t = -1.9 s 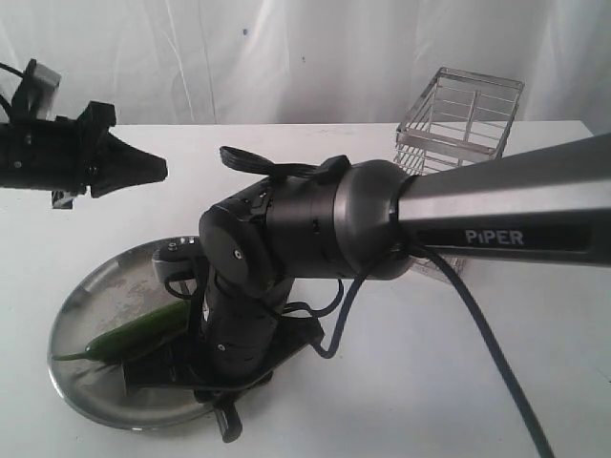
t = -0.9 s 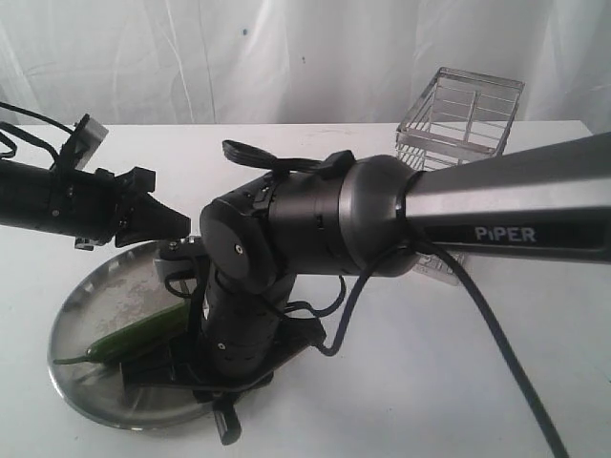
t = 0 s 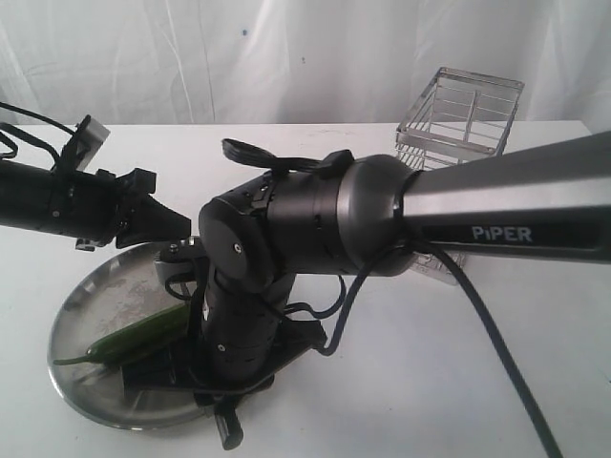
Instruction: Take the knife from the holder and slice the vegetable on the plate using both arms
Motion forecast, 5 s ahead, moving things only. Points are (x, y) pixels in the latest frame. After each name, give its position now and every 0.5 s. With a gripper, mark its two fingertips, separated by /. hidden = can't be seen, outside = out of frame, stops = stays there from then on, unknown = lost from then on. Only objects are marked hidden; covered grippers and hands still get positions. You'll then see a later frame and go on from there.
green cucumber: (139, 336) (139, 336) (139, 337) (139, 337) (143, 333) (141, 334) (137, 337) (132, 339) (127, 342) (130, 340) (132, 339)
round steel plate: (166, 332) (166, 332) (166, 332) (166, 332) (173, 331) (173, 331) (167, 334) (162, 337) (157, 340) stops
robot's left gripper: (192, 230)/(194, 228) (191, 237)/(193, 235) (188, 250)/(190, 248) (193, 279)/(195, 277) (193, 302)/(195, 300) (169, 269)/(171, 267) (183, 237)/(185, 235) (191, 254)/(193, 253) (193, 303)/(195, 301) (177, 239)/(179, 238) (161, 273)/(163, 271)

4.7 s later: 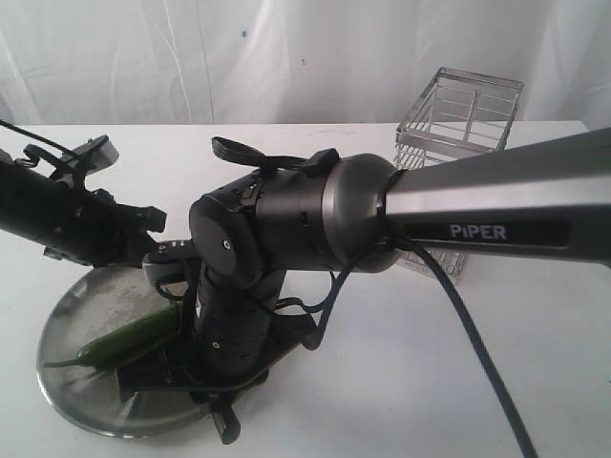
black-handled knife: (208, 383) (206, 382) (205, 380) (208, 385) (211, 390) (211, 390) (214, 394) (216, 396) (226, 407) (237, 413) (236, 410)
green cucumber: (132, 339) (132, 339) (132, 335) (135, 338) (135, 341) (135, 341) (136, 343) (137, 348) stops
robot's left gripper: (168, 258)/(171, 257) (165, 266)/(168, 264) (176, 295)/(178, 294) (181, 260)/(184, 259) (129, 281)/(156, 288) (140, 324)/(167, 335) (134, 324)/(163, 335) (136, 337)/(163, 346) stops
robot's right gripper: (201, 409)/(222, 402) (200, 408)/(221, 401) (199, 406)/(219, 400) (201, 413)/(222, 406) (203, 418)/(224, 412) (203, 418)/(224, 412) (207, 423)/(228, 415) (209, 425)/(230, 418) (227, 442)/(248, 433) (246, 454)/(267, 443) (241, 446)/(260, 435)

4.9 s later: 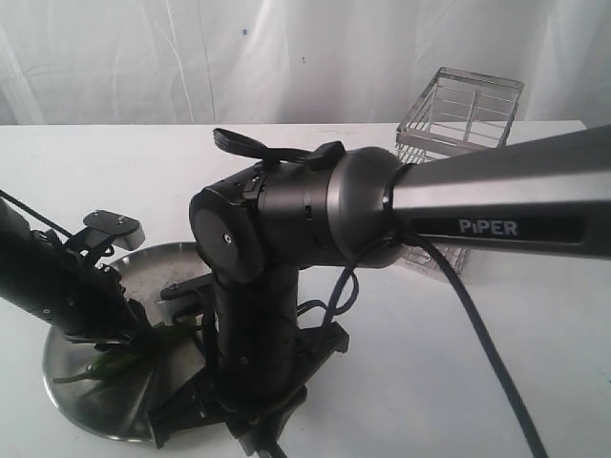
black-handled knife: (237, 413) (232, 399) (238, 393) (232, 380) (223, 364) (226, 366) (230, 359) stops
robot's left gripper: (137, 337)/(165, 345) (137, 338)/(165, 346) (140, 341)/(167, 348) (140, 341)/(167, 348) (140, 333)/(172, 341) (125, 313)/(161, 323) (103, 279)/(142, 274) (144, 254)/(147, 253) (151, 256)/(153, 255) (159, 274)/(162, 273) (165, 287)/(168, 286)
robot's right gripper: (244, 452)/(264, 441) (242, 432)/(261, 419) (261, 432)/(279, 418) (241, 415)/(258, 401) (241, 395)/(257, 381) (245, 399)/(260, 385) stops

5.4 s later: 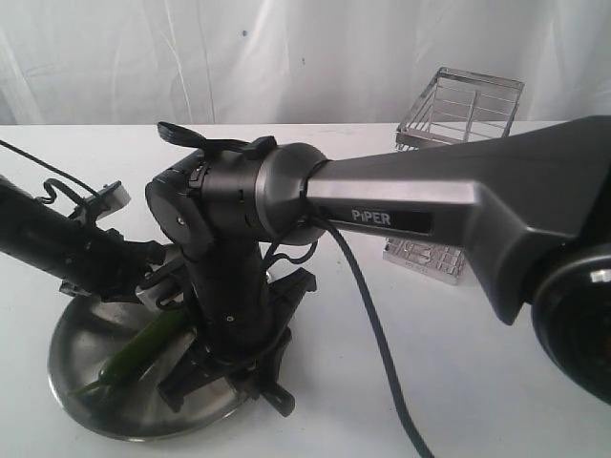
black-handled knife: (233, 364) (230, 364) (229, 364) (228, 365) (225, 372) (225, 379) (234, 384) (243, 380) (254, 364) (263, 370) (261, 370)
green cucumber: (143, 347) (141, 349) (140, 351) (138, 352) (136, 353) (133, 356) (132, 358) (136, 356) (147, 349) stops
robot's left gripper: (173, 302)/(175, 300) (171, 262)/(173, 261) (173, 300)/(175, 299) (123, 303)/(153, 295) (127, 340)/(159, 334) (134, 347)/(166, 339) (135, 347)/(166, 339) (136, 347)/(168, 338) (137, 347)/(169, 337) stops
robot's right gripper: (250, 397)/(264, 383) (247, 399)/(262, 385) (247, 399)/(262, 385) (247, 399)/(262, 385) (247, 406)/(262, 392) (234, 410)/(250, 397) (253, 429)/(269, 414) (251, 428)/(267, 413) (280, 395)/(293, 380) (284, 402)/(298, 387) (289, 406)/(303, 391)

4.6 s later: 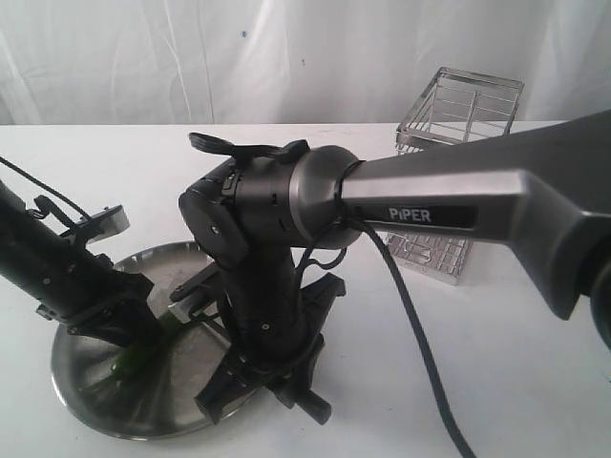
black-handled knife: (264, 372) (261, 369) (254, 366) (252, 357) (245, 345) (238, 331) (234, 333) (233, 333) (230, 334) (224, 338) (224, 338)
robot's left gripper: (138, 346)/(169, 337) (141, 345)/(171, 335) (142, 345)/(172, 335) (144, 346)/(174, 335) (145, 345)/(175, 334) (146, 346)/(175, 335) (146, 346)/(175, 335) (146, 344)/(175, 334) (141, 284)/(170, 277) (124, 257)/(155, 251) (156, 272)/(159, 271)
robot's right gripper: (288, 404)/(301, 389) (285, 403)/(299, 388) (279, 398)/(292, 383) (279, 392)/(292, 377) (265, 370)/(278, 355) (265, 357)/(276, 342) (254, 365)/(266, 351) (261, 366)/(272, 351) (254, 368)/(266, 354) stops

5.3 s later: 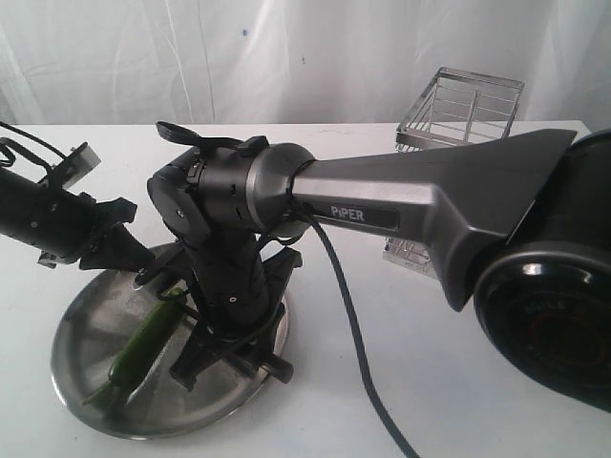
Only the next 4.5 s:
black-handled knife: (224, 338) (224, 338) (230, 334) (236, 330) (232, 338) (225, 348) stops
green cucumber: (146, 341) (146, 341) (142, 343) (137, 346) stops
robot's left gripper: (156, 264)/(158, 262) (171, 277)/(173, 275) (176, 284)/(179, 283) (168, 220)/(170, 219) (160, 209)/(163, 208) (160, 210)/(163, 209) (161, 212)/(163, 211) (154, 253)/(157, 252) (158, 266)/(160, 265) (160, 283)/(162, 281)
robot's right gripper: (253, 369)/(265, 355) (253, 369)/(265, 355) (251, 366)/(263, 352) (280, 349)/(291, 334) (256, 374)/(269, 359) (249, 376)/(262, 360) (253, 381)/(265, 365) stops

